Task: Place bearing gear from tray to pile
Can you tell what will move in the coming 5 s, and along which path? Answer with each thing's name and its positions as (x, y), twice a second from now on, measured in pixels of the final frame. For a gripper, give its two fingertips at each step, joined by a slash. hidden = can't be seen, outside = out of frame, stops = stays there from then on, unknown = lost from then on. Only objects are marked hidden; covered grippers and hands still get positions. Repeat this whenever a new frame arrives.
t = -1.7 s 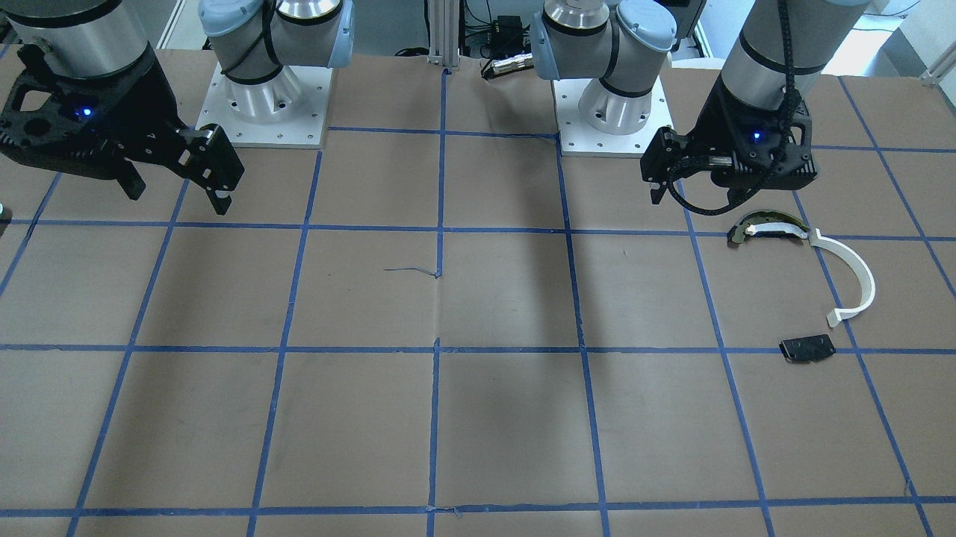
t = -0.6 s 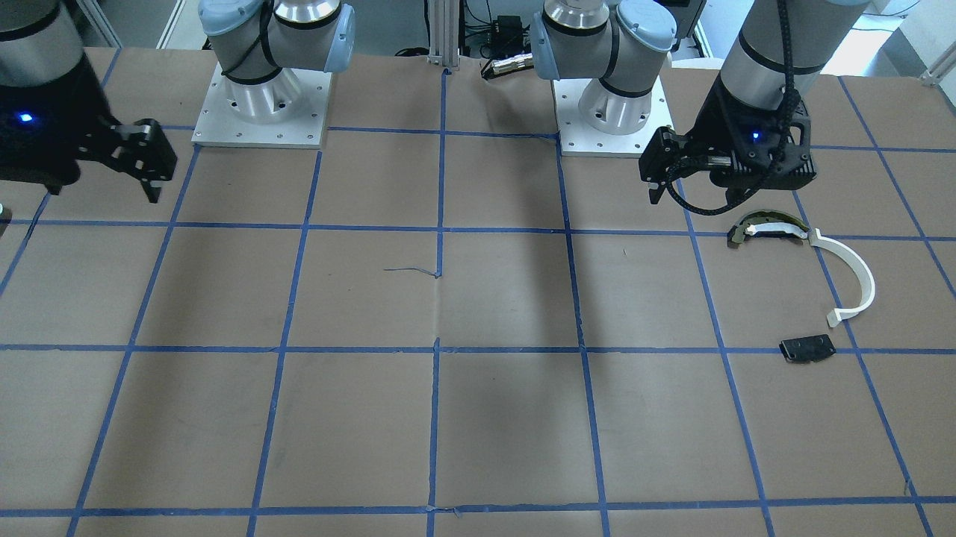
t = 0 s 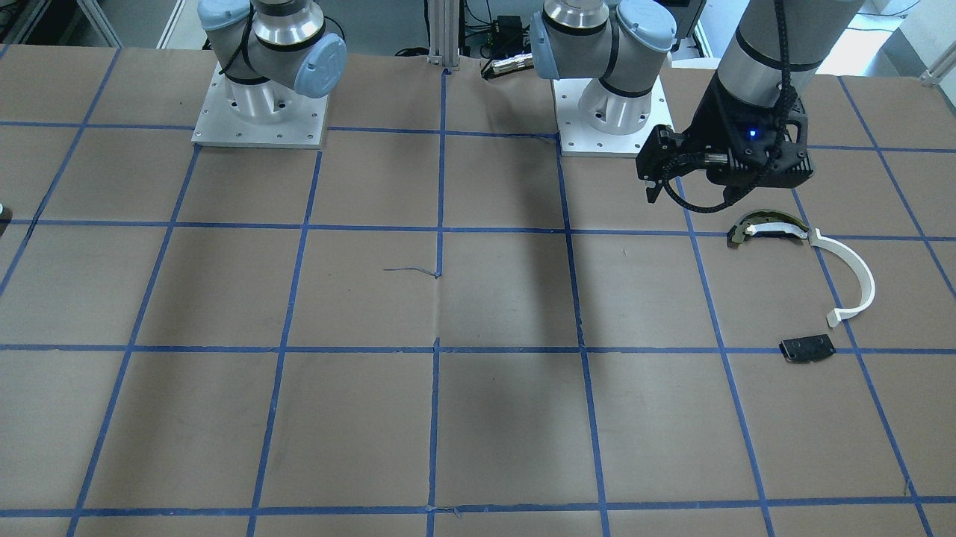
robot's left gripper: (722, 202)/(652, 200) (722, 202)/(652, 199) (722, 201)/(652, 198) (724, 200)/(653, 198) (723, 201)/(653, 198) (710, 198)/(641, 193) (708, 196)/(639, 191) stops

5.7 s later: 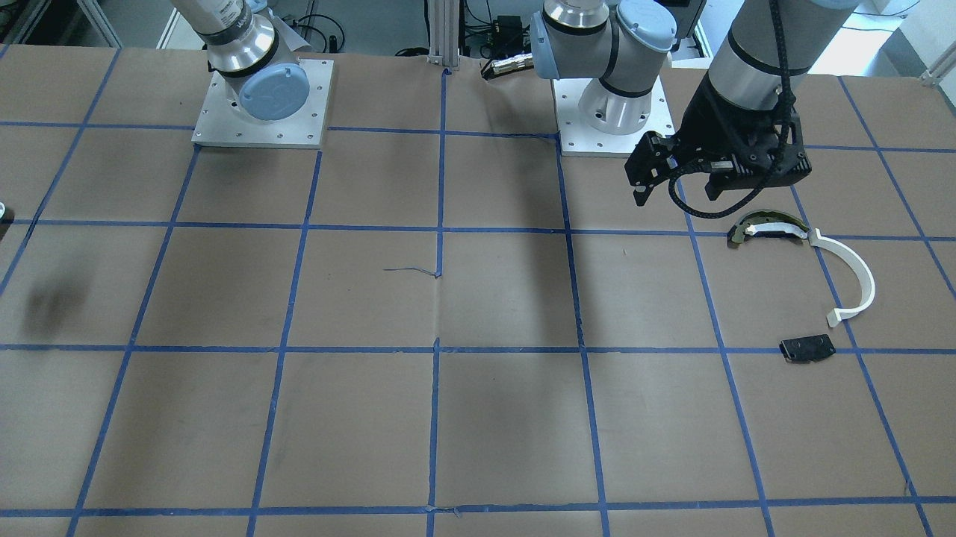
robot's left gripper: (705, 197)/(640, 202) (706, 196)/(641, 202) (706, 196)/(641, 202) (707, 197)/(641, 202) (707, 196)/(642, 201) (712, 205)/(646, 208) (713, 231)/(645, 226) (656, 288)/(592, 281) (557, 349)/(499, 338) (496, 373)/(443, 358) (477, 373)/(427, 357)
robot's right gripper: outside outside (149, 224)/(134, 236) (322, 268)/(306, 279) (431, 305)/(415, 313) (452, 311)/(426, 323) (428, 297)/(370, 325) (250, 243)/(184, 284) (32, 204)/outside outside outside

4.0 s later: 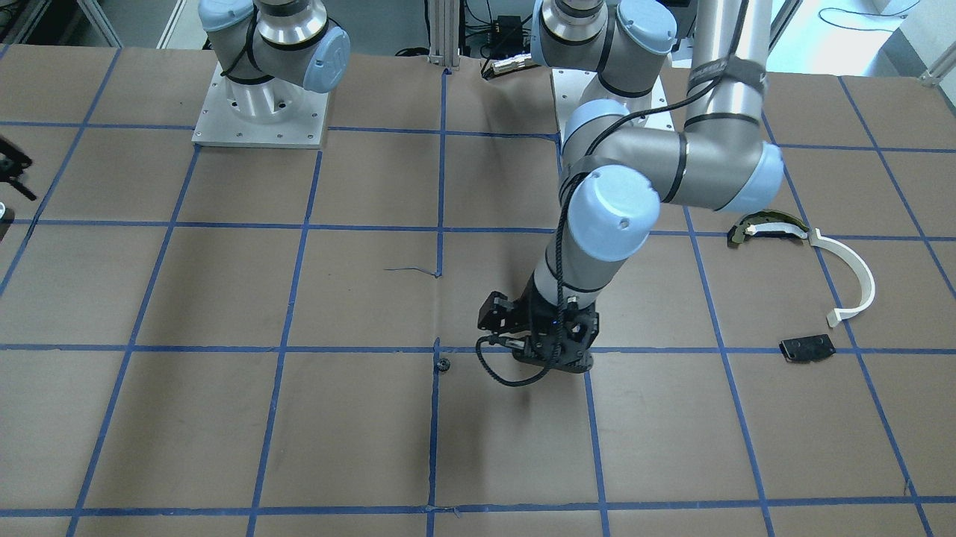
small black bearing gear: (442, 364) hidden hidden hidden hidden hidden hidden hidden hidden hidden (798, 292)
robot's left gripper: (555, 350)/(497, 338) (495, 373)/(442, 358) (476, 373)/(427, 357) (466, 372)/(432, 360) (455, 366)/(442, 361) (548, 383)/(533, 380) (688, 369)/(674, 368) (786, 323)/(773, 323) (819, 292)/(808, 291) (812, 291)/(801, 290) (816, 287)/(789, 285)
robot's right gripper: (27, 204)/outside outside outside outside outside outside outside outside outside outside (162, 211)/(142, 214)

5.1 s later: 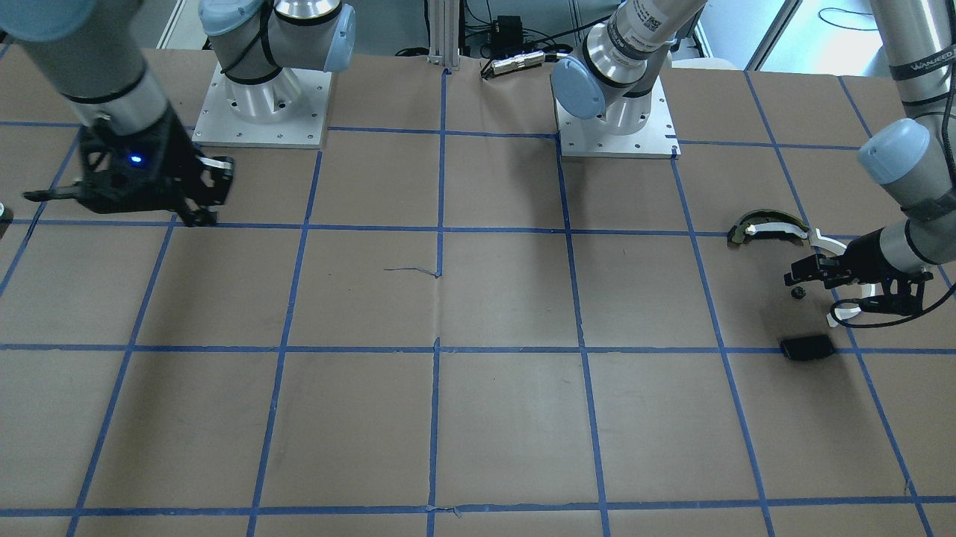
robot's left gripper: (819, 285)/(788, 283) (826, 306)/(777, 300) (748, 333)/(693, 328) (699, 340)/(643, 335) (622, 346)/(565, 339) (545, 339)/(491, 326) (521, 336)/(470, 323) (526, 333)/(477, 321) (524, 334)/(476, 322) (518, 331)/(482, 322) (508, 328)/(492, 325)
robot's right gripper: (214, 224)/(195, 225) (407, 296)/(392, 295) (449, 311)/(433, 310) (449, 308)/(397, 304) (321, 259)/(251, 255) (239, 218)/(162, 212) (253, 209)/(173, 201) (285, 218)/(205, 211) (290, 211)/(210, 209) (293, 194)/(215, 192) (293, 195)/(215, 193)

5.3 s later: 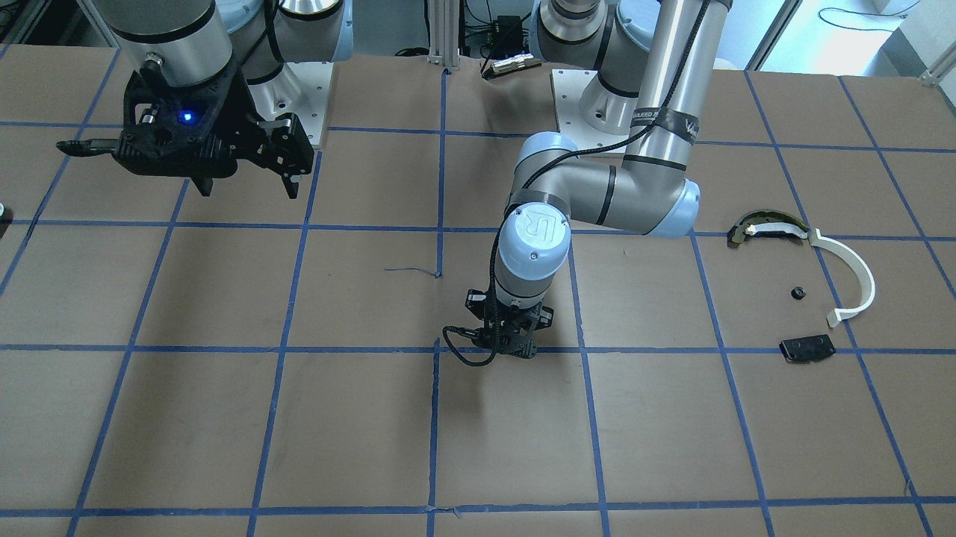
robot's left gripper: (510, 329)/(495, 326) (576, 340)/(562, 338) (724, 335)/(710, 332) (797, 303)/(785, 301) (799, 288)/(788, 287) (800, 285)/(789, 284) (798, 288)/(786, 287) (822, 288)/(784, 287) (873, 248)/(819, 248) (851, 173)/(785, 175) (737, 186)/(668, 186)

